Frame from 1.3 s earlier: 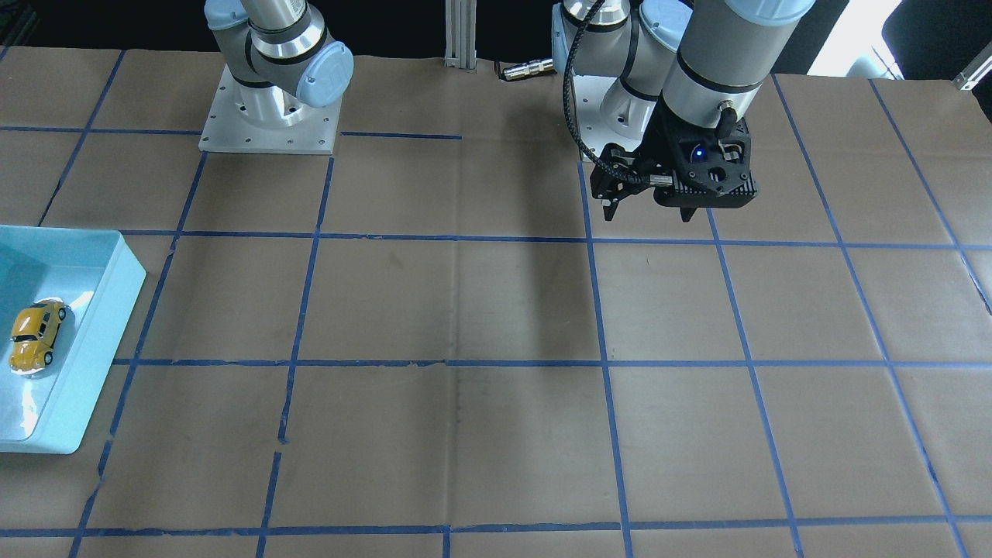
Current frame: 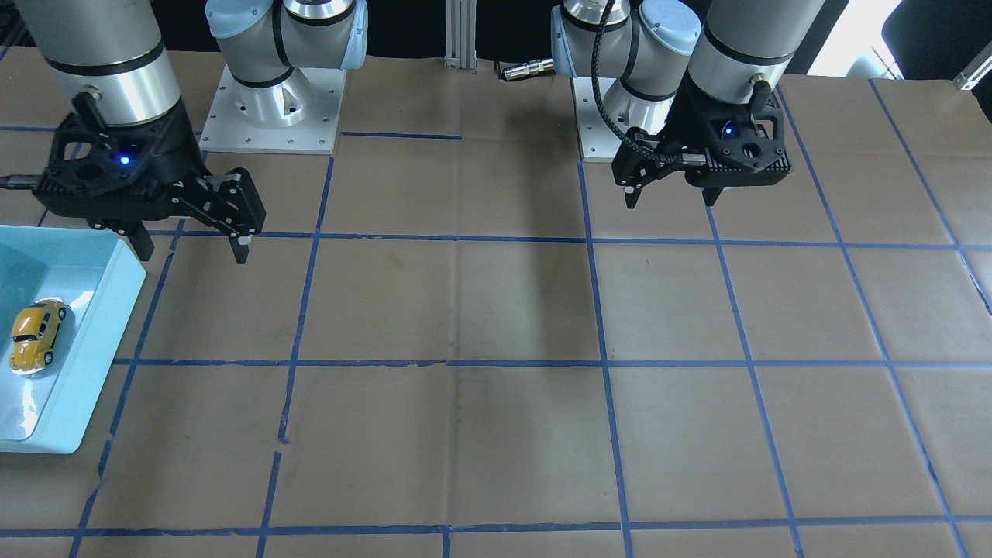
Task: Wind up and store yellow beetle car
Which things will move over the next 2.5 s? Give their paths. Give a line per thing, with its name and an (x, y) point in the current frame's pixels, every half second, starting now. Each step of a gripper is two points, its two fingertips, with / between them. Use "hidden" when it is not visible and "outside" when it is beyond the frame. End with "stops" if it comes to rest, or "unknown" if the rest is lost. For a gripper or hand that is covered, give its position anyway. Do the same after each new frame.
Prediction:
robot's right gripper: (233, 261)/(145, 258) (323, 222)/(244, 220) (352, 201)/(277, 199) (307, 195)/(229, 195) (297, 194)/(218, 193) (296, 193)/(218, 193)

